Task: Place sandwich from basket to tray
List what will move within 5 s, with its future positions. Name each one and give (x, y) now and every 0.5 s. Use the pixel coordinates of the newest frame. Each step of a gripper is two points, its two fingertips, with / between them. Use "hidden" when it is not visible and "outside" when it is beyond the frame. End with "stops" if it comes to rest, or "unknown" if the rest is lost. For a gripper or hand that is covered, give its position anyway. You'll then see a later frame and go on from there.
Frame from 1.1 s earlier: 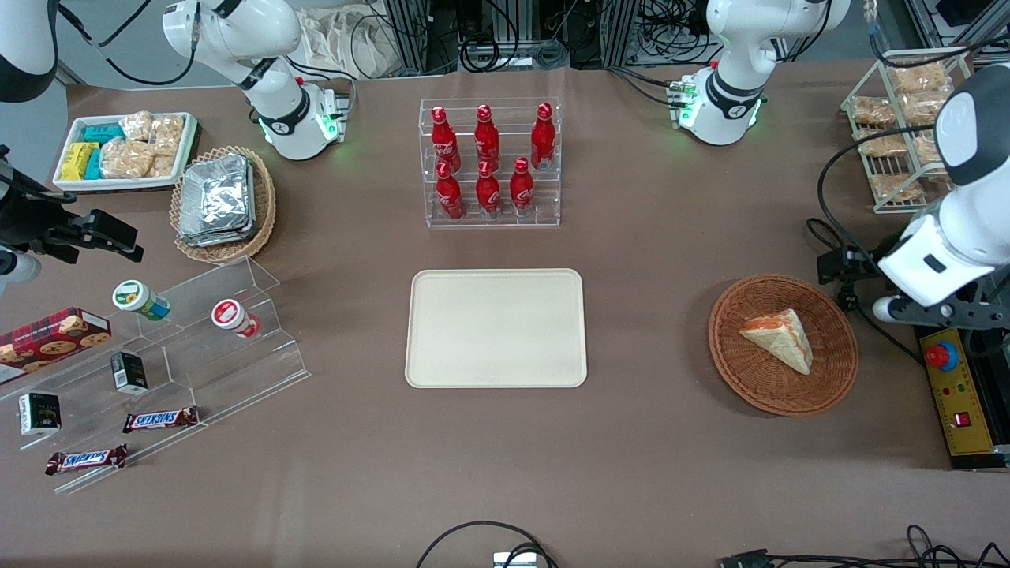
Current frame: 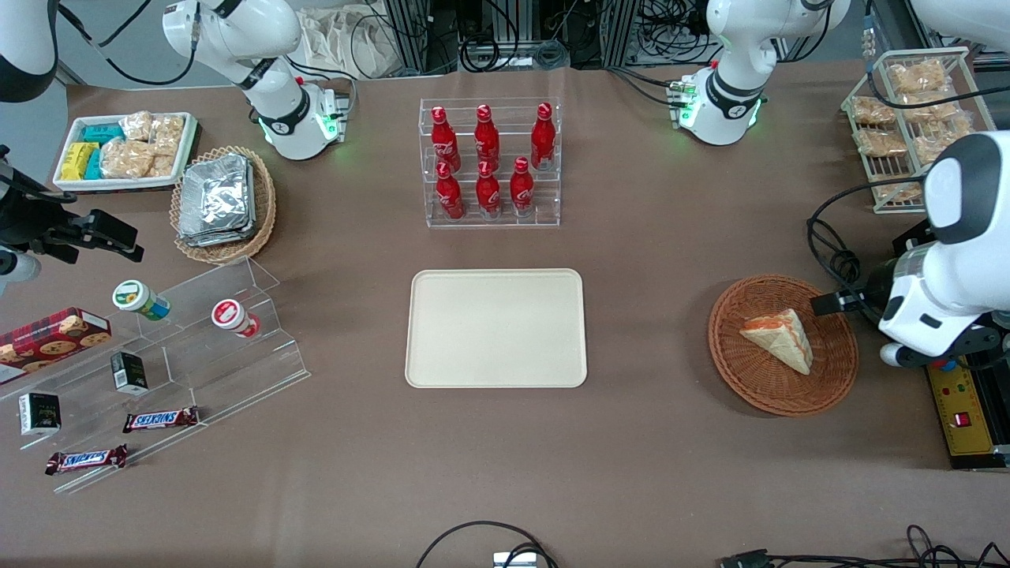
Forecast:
gripper: (817, 306)/(871, 292) (813, 313)/(857, 292) (794, 318)/(829, 293) (793, 318)/(820, 286) (790, 321)/(815, 287) (797, 329)/(821, 293) (780, 335)/(803, 301) (786, 342)/(808, 306) (778, 345)/(802, 308) (766, 343)/(788, 308) (773, 343)/(782, 328)

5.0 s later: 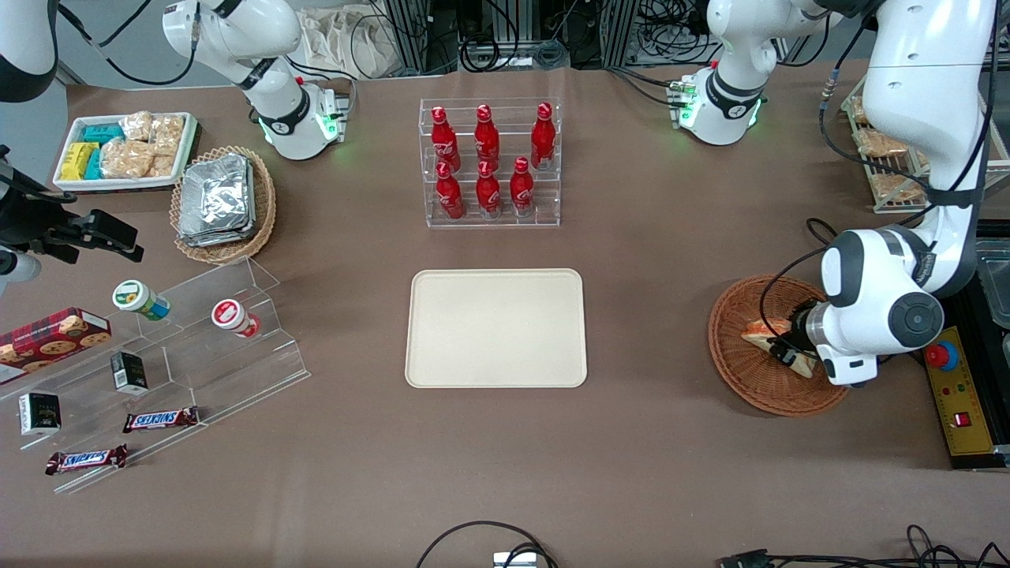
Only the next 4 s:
triangular sandwich: (783, 342) (794, 347) (704, 339) (619, 334) (583, 334) (554, 334) stops
gripper: (773, 342)/(781, 327) (787, 341)/(793, 332) (708, 323)/(718, 317) (577, 317)/(587, 315) (555, 322)/(563, 321) (542, 317)/(561, 314) (540, 318)/(584, 311) (605, 293)/(655, 277) (701, 259)/(756, 243)

